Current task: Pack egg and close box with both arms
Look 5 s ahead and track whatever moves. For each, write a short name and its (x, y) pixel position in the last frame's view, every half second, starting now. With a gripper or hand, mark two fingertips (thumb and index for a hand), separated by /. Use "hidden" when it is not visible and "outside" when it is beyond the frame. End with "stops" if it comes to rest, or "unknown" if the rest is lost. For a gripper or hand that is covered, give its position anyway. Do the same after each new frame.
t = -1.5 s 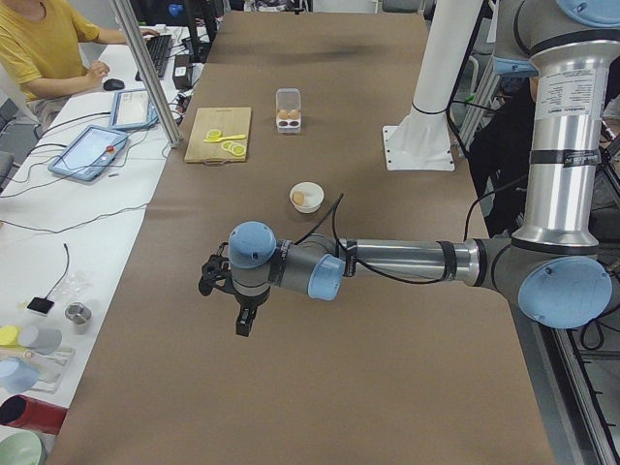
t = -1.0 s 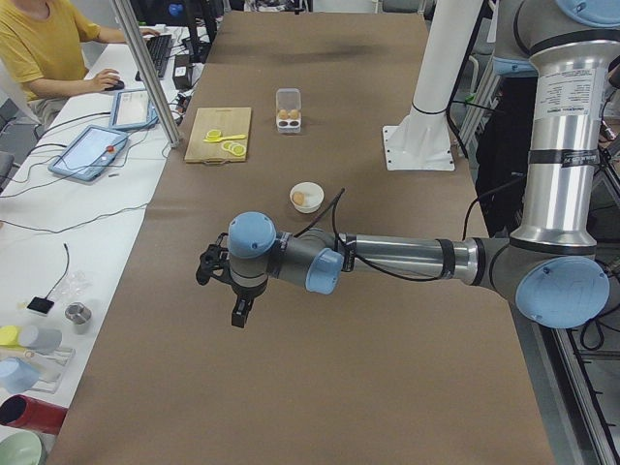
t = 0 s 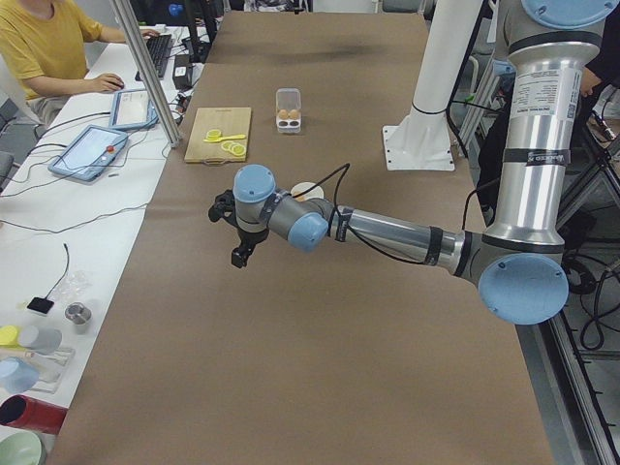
hand of person in yellow on the right: (145, 39)/(159, 34) (116, 24)/(123, 20) (88, 9)/(87, 7) (73, 2)/(69, 0) (71, 3)/(66, 0) (95, 13)/(96, 10) (124, 25)/(131, 22) (143, 34)/(153, 30) (144, 37)/(154, 34) (146, 40)/(157, 37) (149, 42)/(161, 41)
robot's left gripper: (243, 264)/(262, 240) (258, 245)/(277, 224) (268, 219)/(285, 200) (283, 205)/(297, 187) (293, 202)/(304, 186) (300, 201)/(311, 186) (304, 200)/(314, 185) (305, 202)/(313, 189) (305, 201)/(313, 189) (302, 202)/(310, 190) (296, 203)/(304, 190)

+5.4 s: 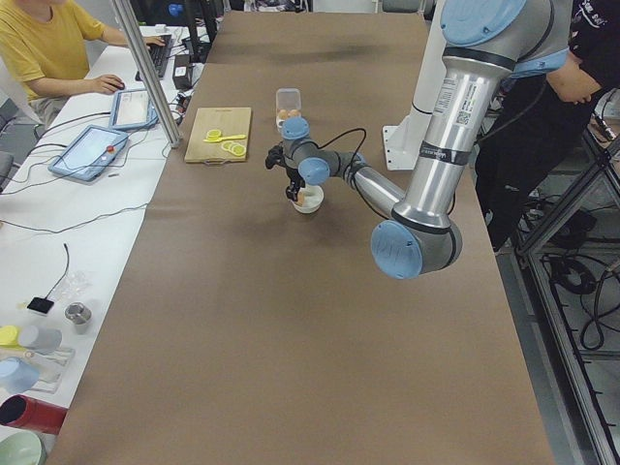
hand of person in yellow on the right: (151, 44)/(165, 44) (148, 42)/(160, 41) (145, 40)/(156, 38) stops

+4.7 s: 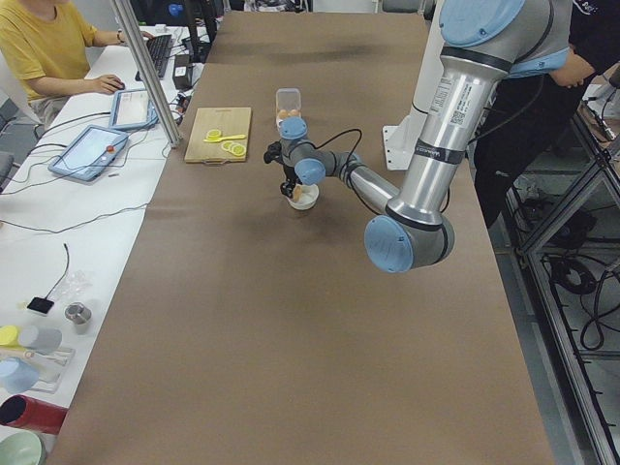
robot's left gripper: (290, 197)/(300, 185) (292, 198)/(301, 187) (294, 198)/(303, 186) (295, 197)/(304, 186) (297, 198)/(306, 189) (300, 196)/(308, 186) (294, 184)/(303, 173) (283, 154)/(290, 143) (272, 131)/(278, 119) (267, 116)/(272, 104) (268, 114)/(273, 102)

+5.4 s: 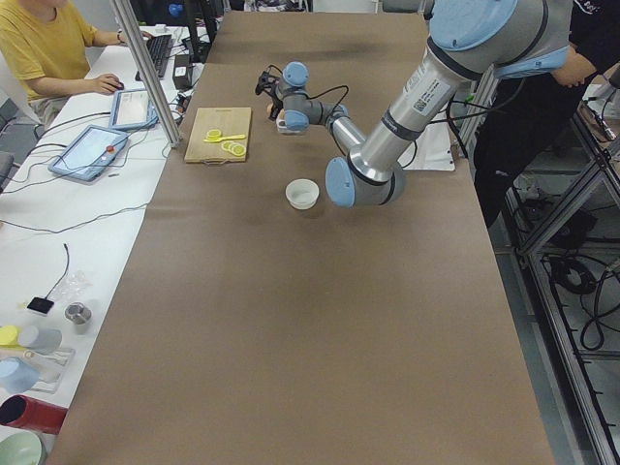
brown egg: (271, 108) (276, 110) (279, 111) (282, 112) (284, 113) (283, 116) (282, 118) hidden hidden (283, 121) (283, 121)
hand of person in yellow on the right: (143, 40)/(154, 37) (143, 40)/(154, 37) (143, 40)/(154, 37) (143, 40)/(154, 37) (127, 36)/(135, 34) (88, 26)/(88, 29) (49, 16)/(41, 23) (41, 18)/(33, 25) (57, 22)/(51, 24) (78, 26)/(74, 22) (136, 39)/(146, 39)
robot's left gripper: (271, 117)/(276, 106) (276, 119)/(281, 108) (282, 115)/(287, 104) (284, 117)/(289, 106) (285, 118)/(290, 108) (284, 119)/(290, 106) (283, 121)/(290, 105) (276, 127)/(284, 111) (254, 141)/(263, 122) (232, 165)/(246, 145) (223, 196)/(240, 175)
robot's right gripper: (296, 5)/outside (293, 4)/outside (292, 7)/outside (293, 11)/(290, 4) (294, 16)/(289, 9) (294, 18)/(288, 11) (294, 22)/(288, 15) (296, 23)/(288, 17) (294, 33)/(284, 27) (294, 51)/(284, 45) (293, 64)/(285, 60)

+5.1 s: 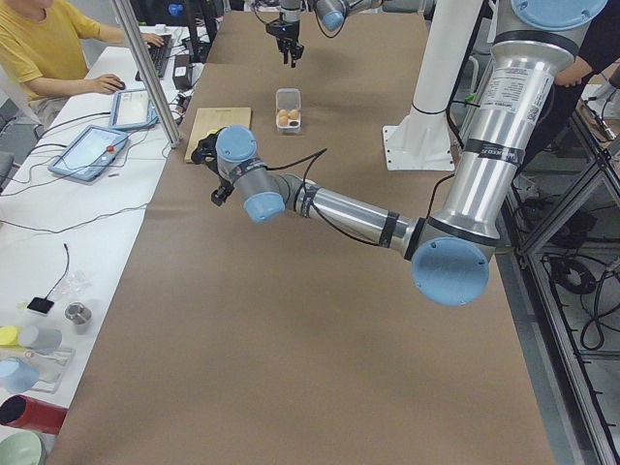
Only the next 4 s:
hand of person in yellow on the right: (150, 43)/(163, 43) (147, 40)/(160, 38) (134, 42)/(146, 41) (110, 52)/(119, 55) stops
robot's left gripper: (223, 200)/(240, 180) (224, 207)/(241, 187) (225, 210)/(243, 189) (226, 212)/(244, 191) (228, 213)/(245, 192) (229, 229)/(248, 206) (234, 279)/(251, 251) (240, 323)/(253, 290) (246, 334)/(258, 300)
robot's right gripper: (292, 67)/(285, 63) (290, 77)/(285, 74) (292, 86)/(287, 84) (292, 94)/(286, 91) (295, 99)/(289, 96) (292, 91)/(280, 85) (280, 60)/(267, 50) (275, 30)/(266, 21) (276, 16)/(273, 6)

